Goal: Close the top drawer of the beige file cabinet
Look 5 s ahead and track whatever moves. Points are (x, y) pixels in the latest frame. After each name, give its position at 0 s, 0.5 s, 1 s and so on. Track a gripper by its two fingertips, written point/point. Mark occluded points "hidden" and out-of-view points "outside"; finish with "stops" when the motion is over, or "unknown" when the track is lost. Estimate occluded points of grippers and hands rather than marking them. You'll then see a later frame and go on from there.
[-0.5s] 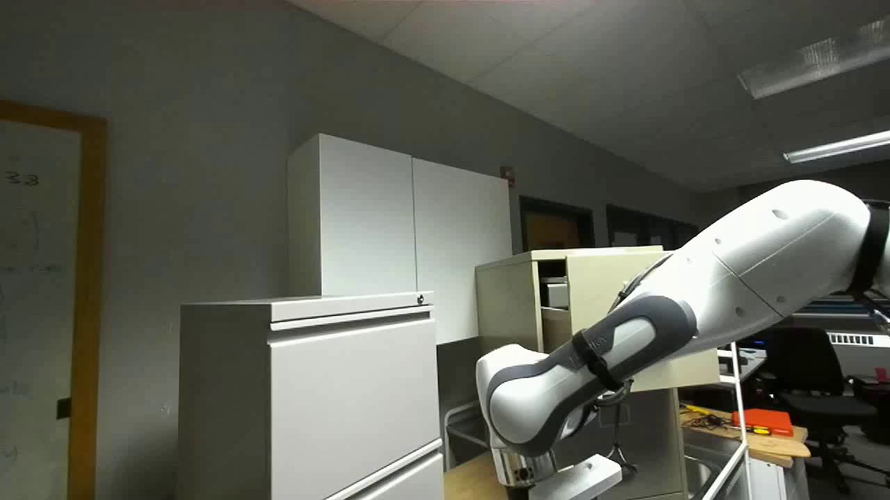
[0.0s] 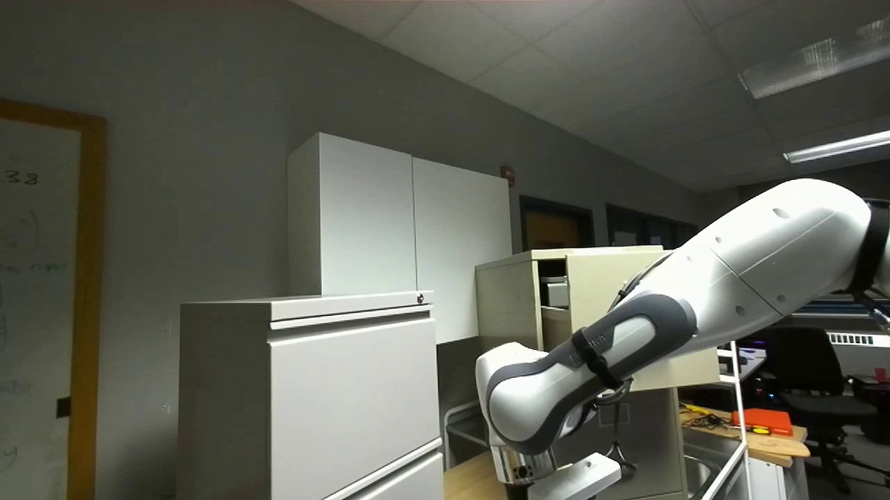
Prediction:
beige file cabinet drawer: (630, 322) (630, 322) (630, 322) (630, 322) (630, 322) (630, 322) (630, 322) (630, 322) (627, 322) (619, 320) (611, 319)
gripper: outside outside outside (577, 491)/(565, 493) (601, 439)/(601, 439) (618, 391)/(617, 391) (610, 352)/(610, 352) (604, 331)/(604, 331) (584, 329)/(584, 329) (574, 327)/(574, 327) (563, 329)/(562, 329)

